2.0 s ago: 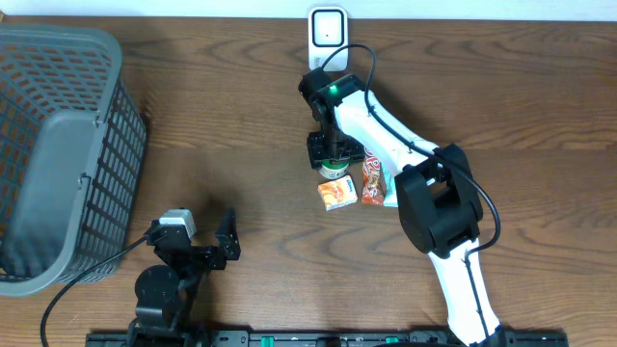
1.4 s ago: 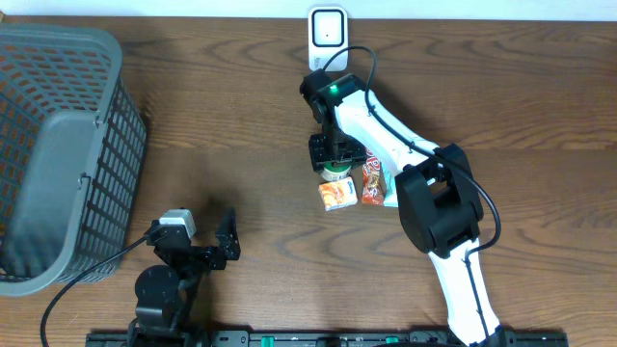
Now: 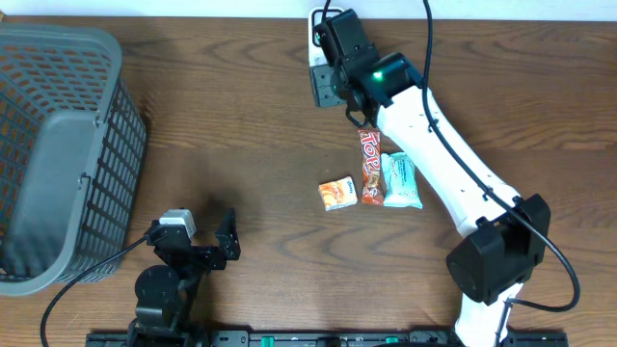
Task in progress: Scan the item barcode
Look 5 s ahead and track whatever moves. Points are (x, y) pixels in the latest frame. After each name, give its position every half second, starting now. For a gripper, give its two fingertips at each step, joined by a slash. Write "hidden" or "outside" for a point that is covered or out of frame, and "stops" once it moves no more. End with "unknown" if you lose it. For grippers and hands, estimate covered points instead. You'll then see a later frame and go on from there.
white bottle with green lid: hidden hidden hidden hidden hidden hidden (443, 95) (455, 113) (476, 124) (498, 135) (572, 157)
robot's right gripper: (321, 80)/(352, 74) (341, 36)/(373, 32) (319, 4)/outside (315, 19)/(342, 12) (318, 28)/(345, 20) (357, 40)/(389, 35) (436, 85)/(467, 93) (434, 110)/(463, 119) (430, 122)/(458, 131) (472, 128)/(500, 141) (583, 143)/(606, 165)

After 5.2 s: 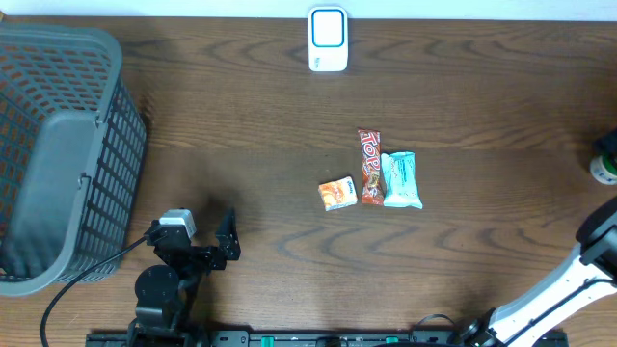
white bottle with green lid: (607, 168) (605, 172) (602, 177) stops
robot's right gripper: (606, 154)/outside (597, 165)/outside (602, 161)/outside outside (487, 109)/(529, 138) (392, 161)/(436, 172) (393, 186)/(440, 187) (410, 180)/(458, 177) (414, 171)/(461, 161) (407, 179)/(452, 156) (404, 191)/(445, 162)

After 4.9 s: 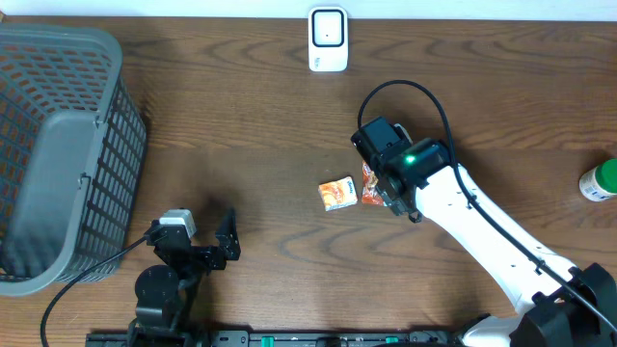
light teal wipes packet: hidden (401, 179) (401, 179) (401, 179) (401, 176) (377, 191) (345, 199) (326, 186) (314, 167) (316, 145) (329, 114)
red TOP candy bar: (371, 167) (371, 167) (371, 167) (370, 162) (368, 154) (363, 152) hidden (360, 151) stops
robot's right gripper: (405, 190)/(446, 161) (392, 202)/(425, 169) (385, 210)/(411, 176) (391, 203)/(404, 182) (397, 190)/(407, 177) (399, 194)/(399, 194) (346, 207)/(346, 207) (332, 184)/(332, 184) (326, 173)/(326, 173) (328, 151)/(328, 151) (333, 122)/(333, 122)

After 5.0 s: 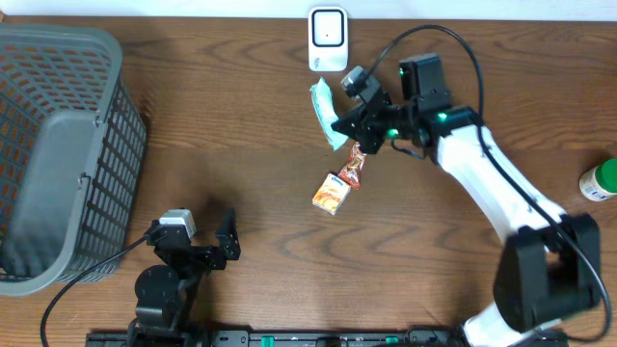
white bottle with green lid: (600, 180) (600, 180) (600, 180) (600, 180) (600, 180) (600, 180) (600, 180) (603, 186) (606, 188) (608, 188) (611, 189)
light teal wipes packet: (329, 114) (326, 45) hidden hidden hidden hidden hidden (566, 176) stops
robot's right gripper: (333, 122)/(333, 122) (324, 38)/(324, 38) (326, 19)/(326, 19) (326, 21)/(326, 21) (334, 22)/(334, 22) (362, 61)/(362, 61) (512, 99)/(512, 99) (560, 164)/(560, 164) (500, 127)/(550, 139) (373, 102)/(408, 103) (357, 119)/(385, 111)

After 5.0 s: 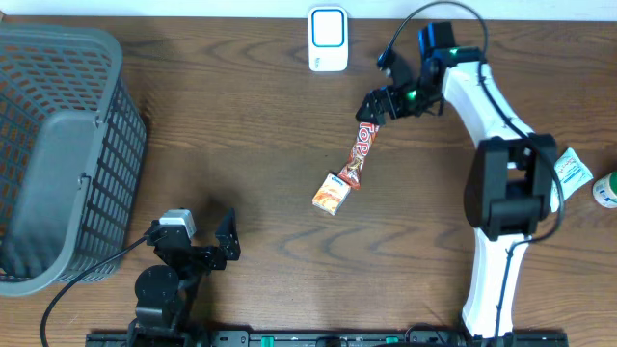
red TOP candy bar: (360, 151) (360, 151) (356, 152) (355, 152) (354, 152) (362, 162) (328, 177) (315, 189) (308, 200) (289, 210) (285, 212)
small orange packet: (331, 194) (331, 194) (329, 199) (329, 199) (329, 199) (329, 199) (329, 199) (329, 199) (334, 195) (346, 186) (348, 184)
robot's right gripper: (357, 119)/(385, 111) (359, 135)/(379, 125) (372, 134)/(374, 132) (355, 149)/(388, 150) (344, 158)/(372, 161) (364, 170)/(364, 170) (327, 185)/(327, 185) (312, 197)/(312, 197) (320, 193)/(340, 193) (332, 168)/(356, 169) (285, 187)/(312, 172)

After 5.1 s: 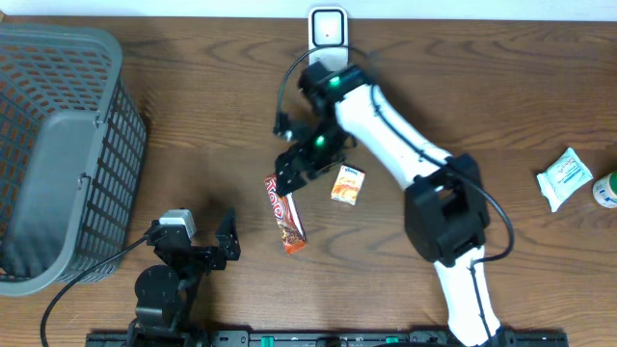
red TOP candy bar: (285, 212) (285, 212) (285, 212) (285, 214) (290, 221) (310, 225) hidden hidden hidden (391, 151) (391, 151)
small orange packet: (348, 184) (348, 184) (348, 184) (348, 184) (348, 184) (349, 183) (357, 179) (362, 176) stops
robot's right gripper: (279, 194)/(308, 179) (269, 202)/(303, 184) (265, 196)/(297, 180) (269, 195)/(291, 185) (278, 203)/(278, 203) (324, 189)/(324, 189) (379, 145)/(379, 145) (381, 136)/(381, 136) (354, 157)/(366, 150) (334, 182)/(356, 168) (365, 154)/(392, 137)

